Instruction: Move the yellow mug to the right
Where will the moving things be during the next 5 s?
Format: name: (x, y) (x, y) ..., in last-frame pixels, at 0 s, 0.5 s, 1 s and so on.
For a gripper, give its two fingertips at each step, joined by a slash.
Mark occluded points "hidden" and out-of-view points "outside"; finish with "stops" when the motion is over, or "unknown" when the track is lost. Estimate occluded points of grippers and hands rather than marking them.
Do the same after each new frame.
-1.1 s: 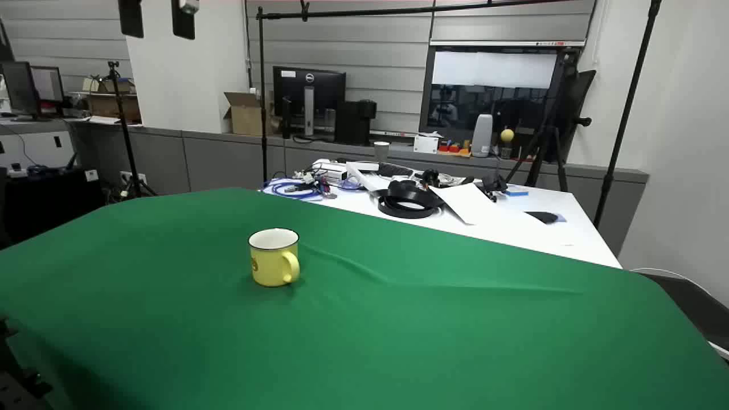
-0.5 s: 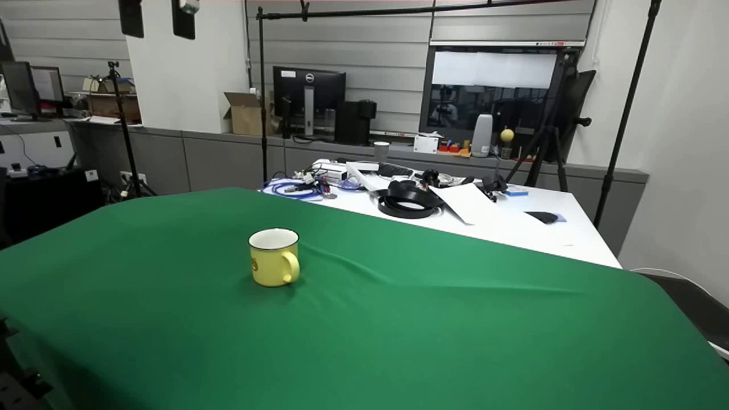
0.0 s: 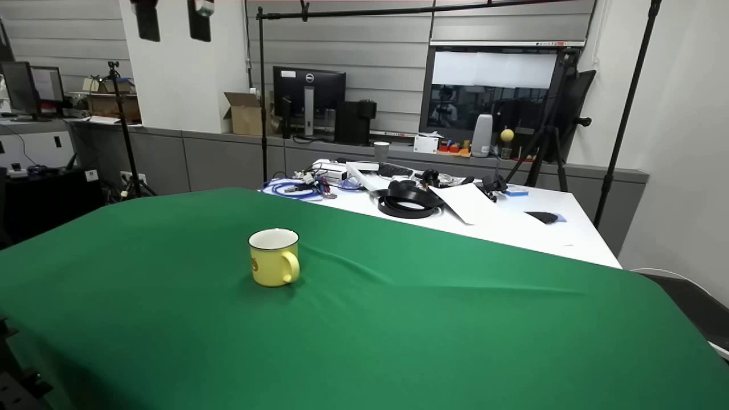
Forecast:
gripper: (200, 39)/(153, 39) (311, 75)/(264, 81) (321, 93)/(275, 97) (349, 137)/(304, 139) (359, 160)/(316, 160) (333, 185)/(288, 186) (332, 210)/(288, 219) (326, 216)/(282, 223) (322, 230)/(279, 237) (310, 243)/(288, 247) (294, 242)/(289, 243)

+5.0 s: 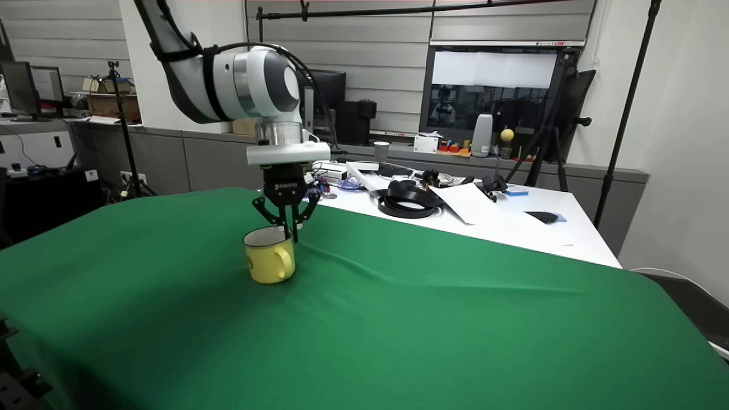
yellow mug: (270, 254) (272, 254) (275, 256) (275, 256) (275, 256) (275, 256) (275, 256) (273, 256) (284, 249) (305, 251) (320, 270)
gripper: (294, 242)/(289, 243) (297, 239)/(291, 240) (318, 231)/(312, 231) (323, 229)/(303, 228) (319, 224)/(278, 225) (321, 239)/(279, 243) (311, 253)/(292, 255) (296, 255)/(291, 255) (306, 250)/(301, 251) (333, 245)/(328, 245) (349, 274)/(343, 273)

